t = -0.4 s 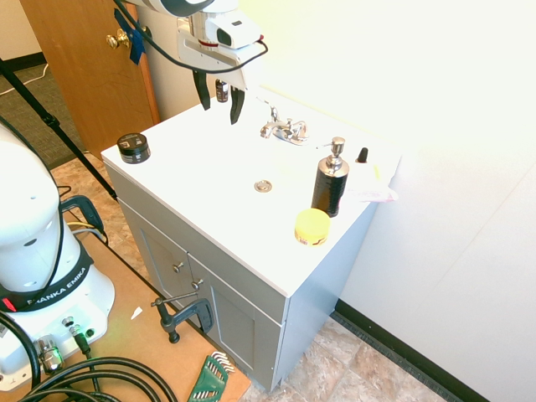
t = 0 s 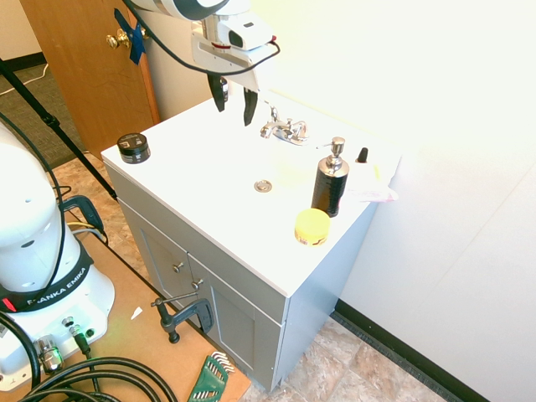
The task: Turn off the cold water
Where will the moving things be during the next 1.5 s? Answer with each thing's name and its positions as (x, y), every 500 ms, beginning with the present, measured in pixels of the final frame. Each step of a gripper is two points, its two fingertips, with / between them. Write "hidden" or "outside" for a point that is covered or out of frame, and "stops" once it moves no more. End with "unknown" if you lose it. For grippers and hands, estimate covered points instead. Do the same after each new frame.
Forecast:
gripper: (246, 122)/(222, 108) (291, 125)/(270, 115) (308, 132)/(288, 122) (317, 144)/(297, 135)

